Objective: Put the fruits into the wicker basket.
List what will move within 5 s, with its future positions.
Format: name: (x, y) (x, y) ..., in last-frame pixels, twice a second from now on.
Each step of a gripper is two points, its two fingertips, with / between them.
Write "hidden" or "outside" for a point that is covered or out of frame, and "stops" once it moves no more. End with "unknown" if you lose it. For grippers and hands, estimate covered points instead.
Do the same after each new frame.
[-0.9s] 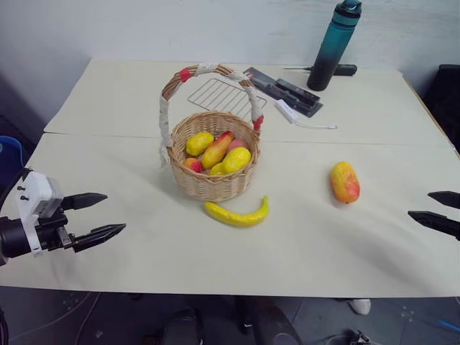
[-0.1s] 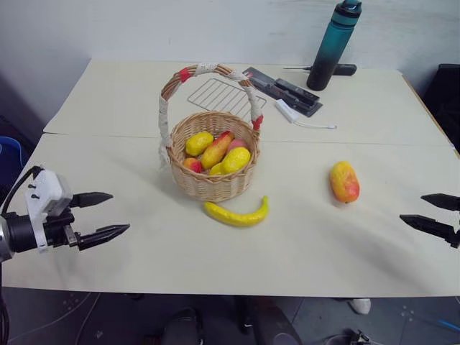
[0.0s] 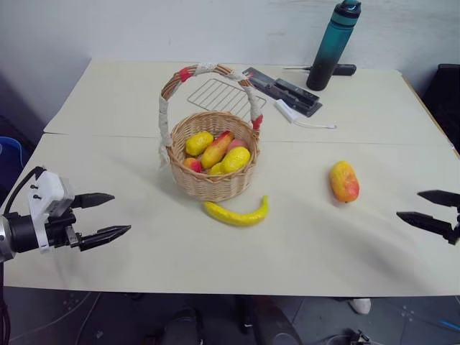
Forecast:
yellow banana: (237, 216) (237, 216) (238, 213) (248, 209) (220, 172) (201, 152) (210, 152) (206, 152) stops
yellow-red mango: (344, 182) (344, 182) (344, 182) (344, 182) (344, 182) (344, 182) (343, 181) (339, 178) (334, 178) (262, 141) (210, 141)
left gripper: (115, 197)/(132, 226) (183, 197)/(182, 242) (202, 204)/(195, 251) (194, 186)/(192, 230) (191, 175)/(193, 218) (190, 166)/(194, 211) (203, 156)/(205, 202) (219, 153)/(220, 199) (222, 151)/(224, 197) (184, 141)/(192, 186) (171, 135)/(183, 179)
right gripper: (417, 193)/(396, 213) (290, 171)/(289, 206) (249, 204)/(253, 231) (260, 211)/(258, 229) (229, 169)/(227, 187) (206, 130)/(203, 156) (306, 138)/(285, 163) (365, 173)/(335, 180) (345, 170)/(322, 179) (271, 130)/(250, 145) (217, 116)/(194, 136)

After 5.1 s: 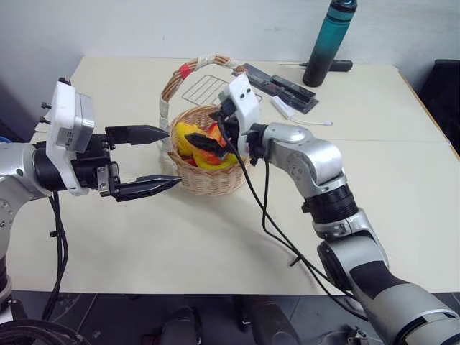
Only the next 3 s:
yellow banana: (203, 152) (203, 152) (201, 152) (197, 148) (238, 148) (300, 151) (351, 155)
yellow-red mango: (201, 143) (195, 150) (193, 151) (184, 146) (230, 149) (299, 157) (354, 162)
wicker basket with handle: (208, 139) (206, 139) (204, 140) (198, 136) (245, 139) (317, 147) (374, 153)
left gripper: (170, 134)/(183, 178) (175, 132)/(186, 177) (187, 132)/(198, 175) (189, 136)/(200, 179) (198, 130)/(208, 174) (209, 127)/(215, 169) (214, 124)/(216, 165)
right gripper: (208, 115)/(184, 136) (266, 116)/(242, 138) (244, 109)/(227, 121) (239, 109)/(229, 115) (287, 122)/(275, 127) (359, 140)/(339, 145) (447, 152)/(417, 165)

